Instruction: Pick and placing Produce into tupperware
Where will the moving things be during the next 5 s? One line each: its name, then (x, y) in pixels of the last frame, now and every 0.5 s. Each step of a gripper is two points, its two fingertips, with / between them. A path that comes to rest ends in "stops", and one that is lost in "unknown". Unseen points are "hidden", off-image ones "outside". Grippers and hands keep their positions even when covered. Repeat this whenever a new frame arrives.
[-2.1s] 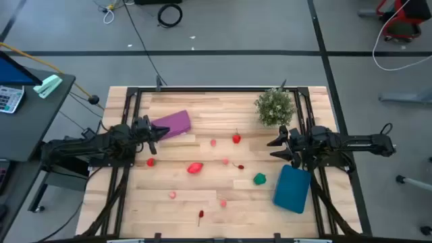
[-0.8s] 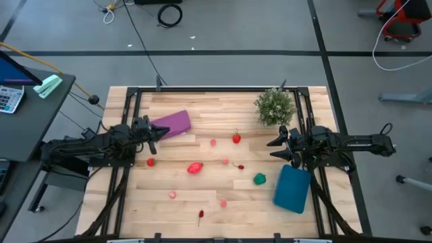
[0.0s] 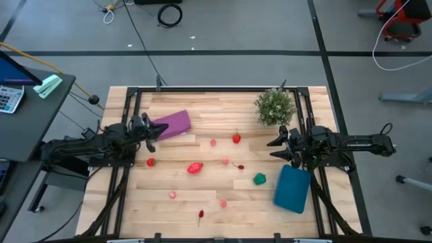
robot's left gripper: (168, 124)/(168, 126) (166, 121)/(166, 123) (160, 116)/(160, 117) (154, 108)/(155, 110) (152, 104)/(158, 113) stops
robot's right gripper: (270, 154)/(267, 146) (274, 142)/(273, 130) (278, 134)/(277, 123) (250, 133)/(250, 122) (247, 155)/(249, 145) (259, 184)/(258, 174) (258, 182)/(257, 170) (259, 184)/(258, 171) (263, 186)/(261, 174) (262, 185)/(262, 175) (268, 178)/(273, 169)

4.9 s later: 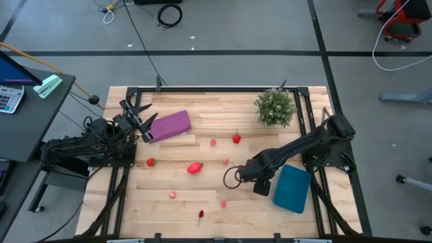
robot's right gripper: (265, 181)/(268, 171) (279, 181)/(288, 175) (287, 191)/(296, 184) (284, 193)/(293, 187) (284, 195)/(293, 189) (285, 200)/(294, 193) (282, 198)/(291, 190) (287, 199)/(296, 190) (285, 209)/(295, 200) (257, 195)/(266, 187) (238, 164)/(246, 156)

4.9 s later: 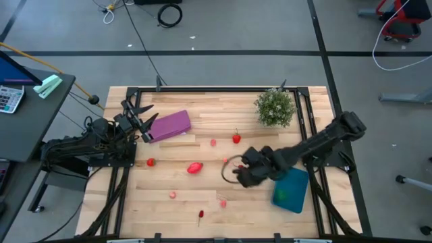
robot's left gripper: (154, 106)/(159, 113) (154, 107)/(157, 115) (164, 103)/(167, 112) (173, 110)/(175, 119) (185, 141)/(186, 148) (190, 155)/(193, 166) (194, 159)/(197, 170) (194, 161)/(197, 172) (193, 162)/(197, 172) (199, 164)/(203, 173) (235, 159)/(236, 170)
robot's right gripper: (241, 168)/(250, 160) (235, 152)/(244, 146) (233, 146)/(241, 138) (229, 147)/(236, 138) (229, 147)/(236, 138) (229, 147)/(236, 139) (229, 149)/(235, 140) (229, 146)/(235, 137) (229, 140)/(235, 131) (245, 136)/(249, 126) (273, 126)/(274, 116)

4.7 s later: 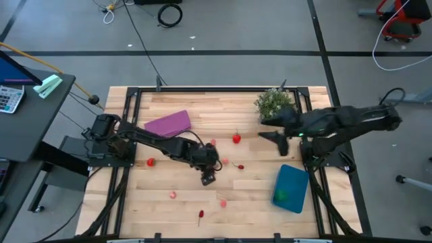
pink-red oval fruit: hidden hidden (250, 168) (274, 178) (283, 186) (286, 193) (292, 198) stops
robot's left gripper: (213, 164)/(216, 173) (245, 156)/(246, 168) (257, 165)/(256, 177) (282, 176)/(279, 189) (290, 183)/(287, 195) (289, 190)/(285, 203) (287, 196)/(284, 206) (285, 199)/(285, 200) (280, 187)/(280, 187) (241, 154)/(241, 154) (191, 122)/(191, 122)
robot's right gripper: (258, 134)/(261, 123) (271, 128)/(273, 118) (269, 129)/(271, 120) (269, 128)/(271, 121) (268, 129)/(270, 122) (268, 129)/(271, 121) (268, 129)/(271, 121) (268, 129)/(271, 121) (268, 141)/(269, 133) (268, 163)/(272, 154) (264, 171)/(268, 160)

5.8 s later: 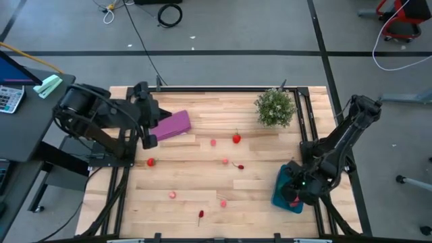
green toy pepper: (281, 188) (276, 184) (270, 179) (264, 174) stops
pink-red oval fruit: (294, 198) (285, 194) (277, 189) (269, 184) stops
teal tupperware container: (290, 189) (284, 185) (277, 180) (270, 176) stops
robot's right gripper: (281, 190)/(287, 183) (278, 188)/(284, 181) (267, 176)/(273, 170) (258, 173)/(264, 167) (249, 170)/(254, 166) (241, 147)/(247, 145) (241, 137)/(247, 134) (236, 144)/(243, 142) (236, 133)/(243, 132) (235, 133)/(241, 131) (232, 135)/(237, 133)

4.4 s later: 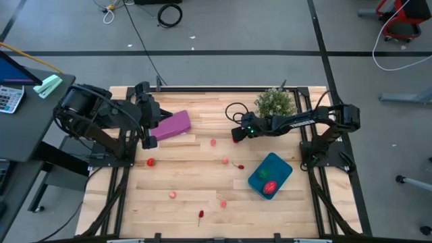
small red fruit with stem: (236, 138) (238, 142) (239, 145) (240, 147) (241, 149) hidden hidden hidden hidden hidden (243, 150)
robot's right gripper: (235, 133)/(241, 131) (233, 135)/(238, 133) (234, 138)/(238, 137) (234, 141)/(237, 140) (234, 143)/(237, 142) (237, 146)/(240, 144) (237, 144)/(241, 141) (237, 144)/(241, 142) (237, 145)/(241, 143) (239, 143)/(240, 142) (237, 143)/(237, 143)

